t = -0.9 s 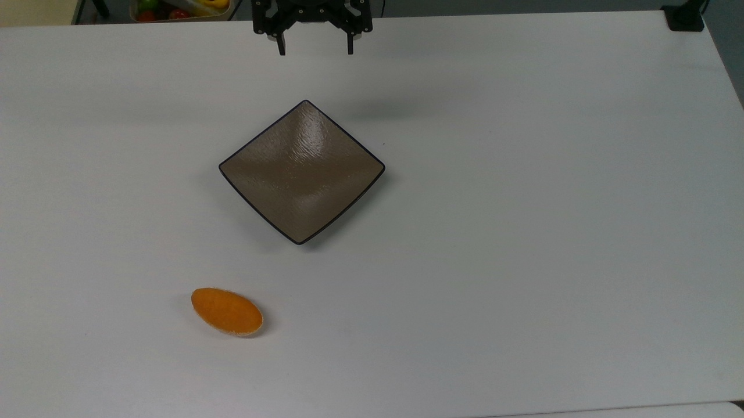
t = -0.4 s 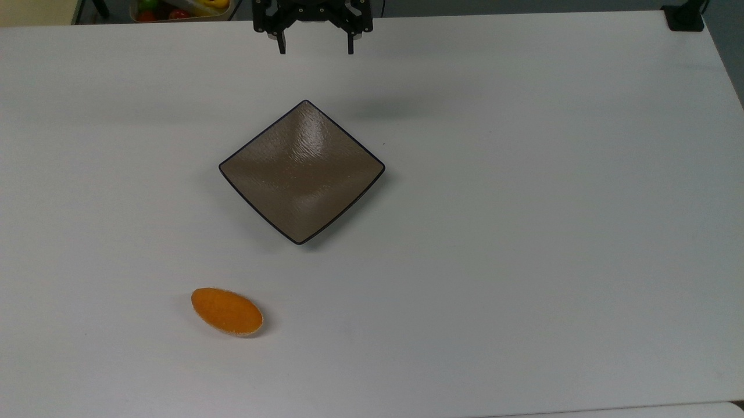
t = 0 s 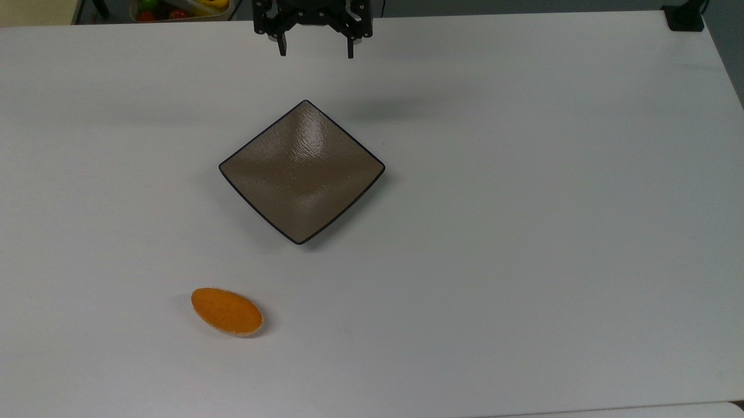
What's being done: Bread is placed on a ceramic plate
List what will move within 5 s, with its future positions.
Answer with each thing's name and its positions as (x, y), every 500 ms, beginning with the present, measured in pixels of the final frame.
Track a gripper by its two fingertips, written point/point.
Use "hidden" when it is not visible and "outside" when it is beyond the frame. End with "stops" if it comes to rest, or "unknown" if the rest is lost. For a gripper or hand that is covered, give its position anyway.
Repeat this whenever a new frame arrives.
orange oval bread: (228, 312) (228, 312) (228, 312) (228, 312) (228, 312) (228, 312) (229, 318) (224, 321) (217, 295) (249, 236) (315, 174)
gripper: (286, 51)/(348, 53) (292, 68)/(351, 83) (294, 133)/(334, 167) (247, 204)/(257, 245) (225, 266)/(217, 305) (223, 281)/(215, 319) (228, 291)/(223, 324) (226, 306)/(224, 318) (198, 293)/(197, 305) (229, 229)/(232, 240) (305, 165)/(315, 176)

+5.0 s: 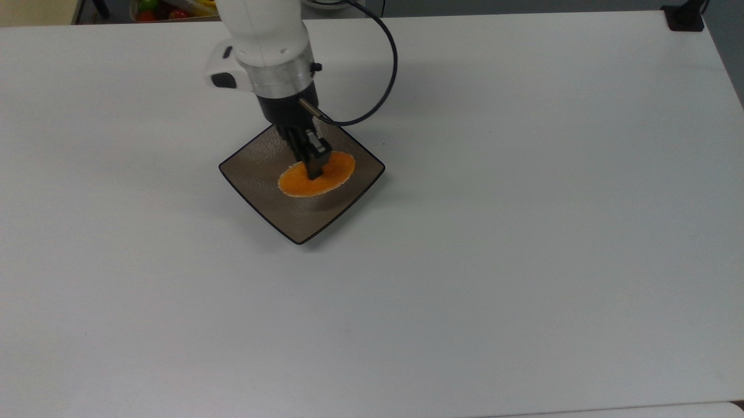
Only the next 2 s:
orange oval bread: (316, 174) (295, 161) (311, 165) (321, 167) (321, 167)
gripper: (303, 165)/(313, 176) (309, 153)/(338, 182) (303, 143)/(341, 171) (292, 92)/(348, 99) (253, 49)/(314, 46)

